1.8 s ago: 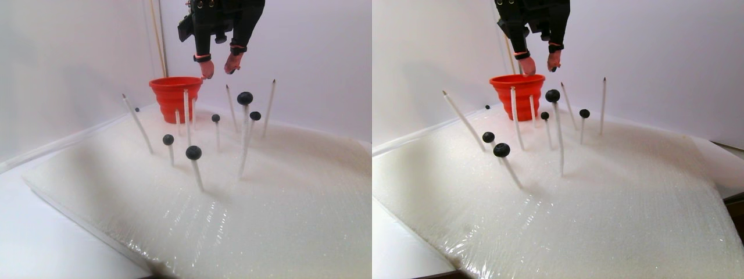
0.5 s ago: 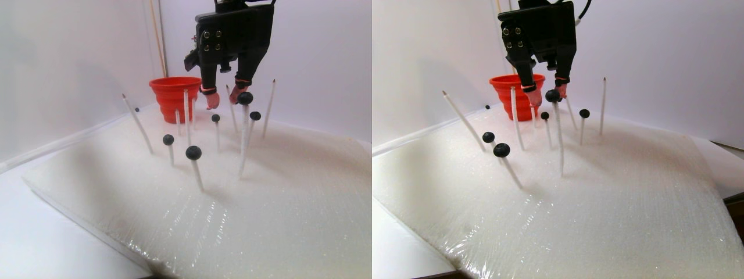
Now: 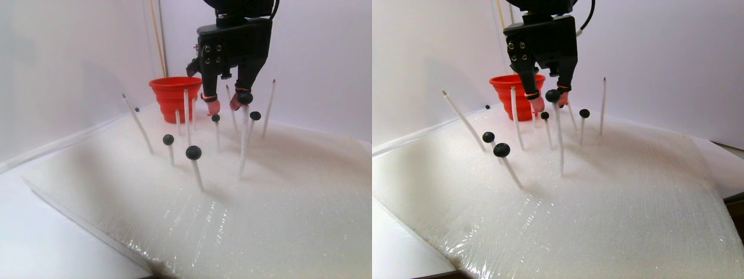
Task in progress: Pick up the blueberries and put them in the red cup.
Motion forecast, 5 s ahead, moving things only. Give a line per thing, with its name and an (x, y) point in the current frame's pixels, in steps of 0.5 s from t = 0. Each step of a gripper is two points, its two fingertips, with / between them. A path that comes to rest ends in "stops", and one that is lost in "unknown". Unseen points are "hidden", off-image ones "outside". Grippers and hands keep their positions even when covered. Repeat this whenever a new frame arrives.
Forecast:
blueberry: (215, 117) (215, 117) (215, 117) (215, 117) (215, 117) (215, 117) (213, 117) (211, 108) (208, 97) (201, 87) (192, 78)
black gripper with pink fingertips: (215, 114)/(234, 109) (209, 117)/(228, 112) (205, 118)/(225, 115) (205, 120)/(224, 117) (206, 122)/(224, 118) (207, 122)/(222, 119) (206, 122)/(221, 118) (203, 113)/(218, 109) (200, 102)/(215, 98) (194, 91)/(208, 87) (185, 83)/(199, 79)

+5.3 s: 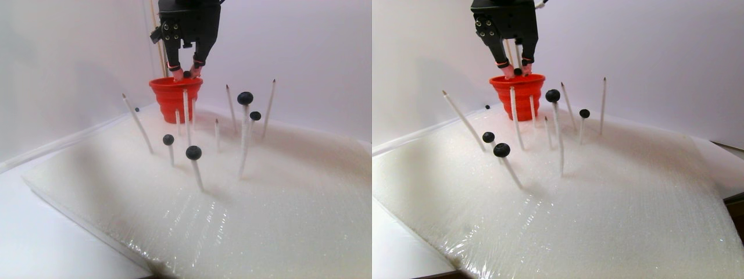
blueberry: (187, 74) (184, 66) (180, 60) (178, 66) (176, 71) hidden hidden hidden hidden hidden hidden
black gripper with pink fingertips: (180, 78)/(194, 76) (177, 71)/(191, 67) (173, 64)/(187, 62) (171, 70)/(185, 67) (169, 75)/(183, 71) (167, 76)/(183, 72) (165, 78)/(183, 75) (167, 68)/(184, 65) (171, 67)/(188, 63) (177, 64)/(195, 60) (186, 62)/(204, 58)

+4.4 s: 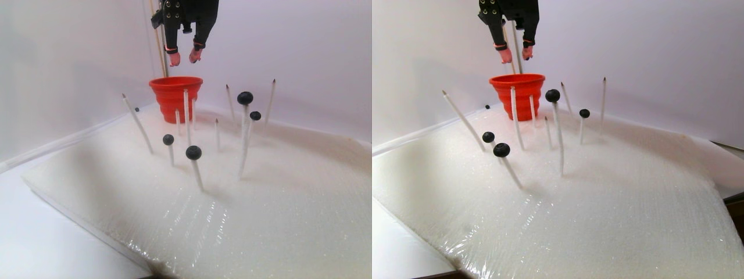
black gripper with pink fingertips: (176, 64)/(193, 60) (184, 62)/(203, 58) (193, 61)/(212, 56) (205, 57)/(224, 52) (215, 45)/(236, 39) (227, 43)/(250, 36) (236, 49)/(261, 41) (242, 54)/(267, 47) (246, 70)/(270, 63) (248, 81)/(272, 75) (249, 90)/(273, 86)

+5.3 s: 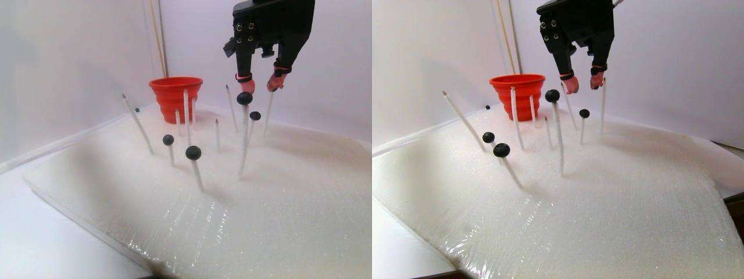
black gripper with pink fingertips: (249, 93)/(273, 90) (250, 95)/(273, 91) (249, 100)/(273, 97) (248, 110)/(273, 108) (245, 114)/(269, 112) (242, 115)/(267, 113) stops

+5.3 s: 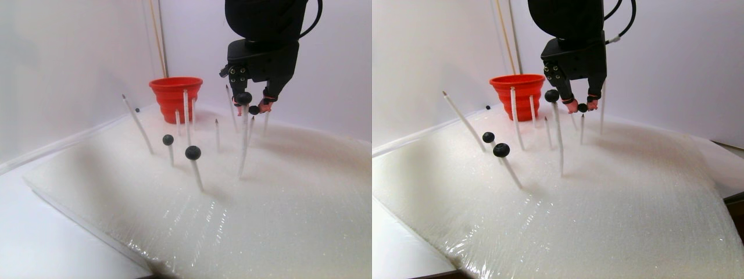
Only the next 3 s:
blueberry: (253, 110) (246, 108) (235, 102) (223, 87) (211, 80) (202, 74) (192, 68)
black gripper with pink fingertips: (244, 113)/(262, 110) (235, 112)/(254, 108) (227, 105)/(244, 103) (215, 90)/(232, 87) (203, 83)/(219, 80) (194, 77)/(209, 74) (184, 71)/(199, 68)

